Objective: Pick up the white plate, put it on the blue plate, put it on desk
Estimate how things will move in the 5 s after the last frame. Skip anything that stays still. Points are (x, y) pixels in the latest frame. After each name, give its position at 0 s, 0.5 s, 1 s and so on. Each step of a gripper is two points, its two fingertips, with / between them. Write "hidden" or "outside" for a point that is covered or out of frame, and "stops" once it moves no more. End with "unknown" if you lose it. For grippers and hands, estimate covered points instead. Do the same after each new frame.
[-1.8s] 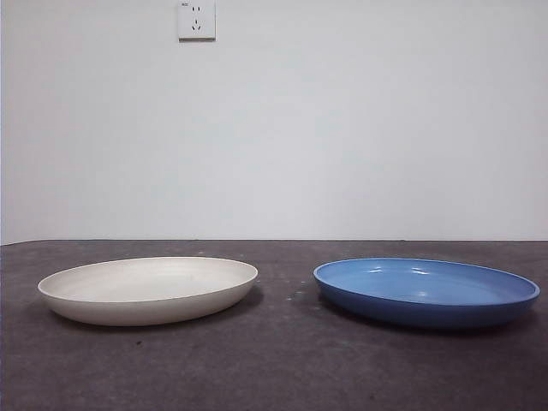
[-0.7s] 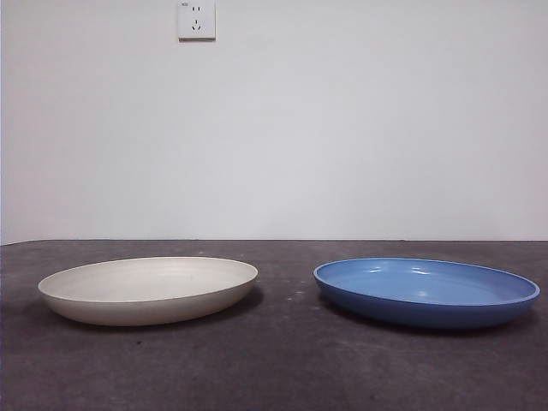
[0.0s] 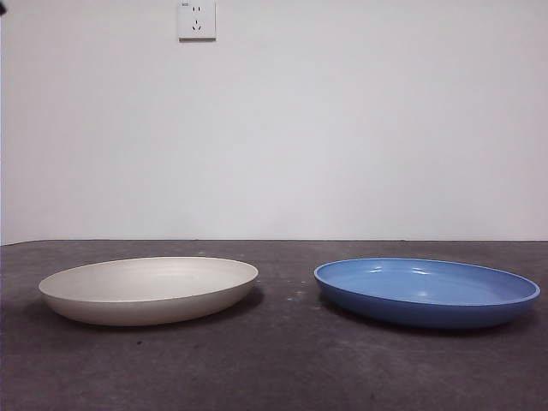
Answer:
white plate: (148, 290) (148, 290) (148, 290) (148, 290) (148, 290) (148, 290) (151, 291) (167, 251) (213, 203) (327, 166) (397, 220)
left gripper: outside outside (20, 143)/(82, 109) (48, 219)/(106, 201) (55, 260)/(111, 246) (58, 279)/(106, 274) (72, 280)/(84, 282) (87, 235)/(95, 237) (130, 185)/(137, 187) (236, 158)/(242, 159) (300, 206)/(307, 207)

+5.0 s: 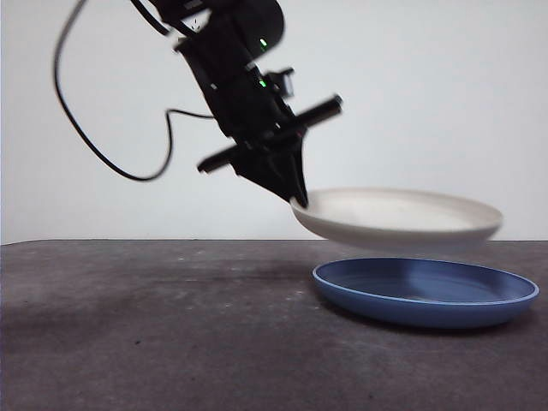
white plate: (396, 219) (414, 248) (427, 272) (424, 278) stops
left gripper: (300, 205)/(307, 206) (311, 229)/(321, 228) (319, 249)/(336, 244) (312, 241)/(345, 232) (302, 196)/(334, 186) (227, 59)/(256, 45) outside outside outside outside outside
right gripper: outside outside outside outside outside outside outside outside (533, 114)/(546, 134) (482, 233)/(544, 248) (487, 276)/(528, 282)

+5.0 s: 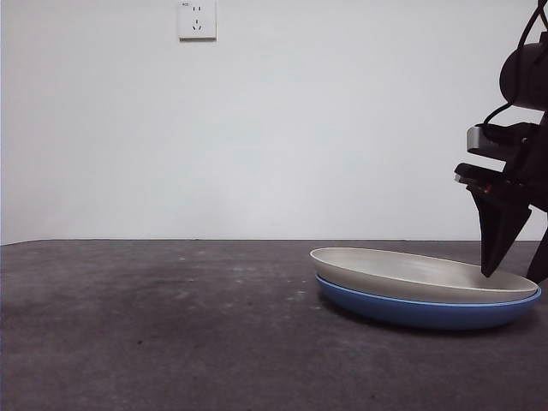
white plate: (424, 278) (422, 279) (423, 273) (419, 241) (369, 199) (313, 235) (260, 270) (278, 275) stops
blue plate: (426, 293) (425, 293) (427, 287) (426, 255) (373, 214) (317, 250) (264, 285) (282, 289) stops
right gripper: (486, 276)/(528, 282) (496, 282)/(521, 285) (505, 274)/(516, 275) (500, 219)/(510, 219) (451, 188)/(460, 188) (398, 227)/(407, 228) (348, 264)/(356, 266) (364, 276)/(376, 278) (348, 261)/(404, 278) (370, 145)/(427, 170) (456, 63)/(493, 99)

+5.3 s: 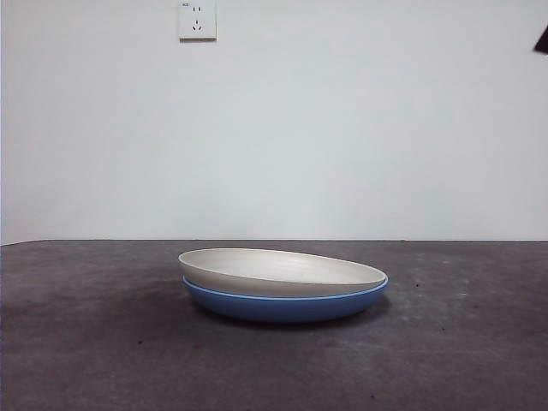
right gripper: (534, 50)/(546, 87) (541, 33)/(546, 70) outside outside outside outside outside outside outside outside outside

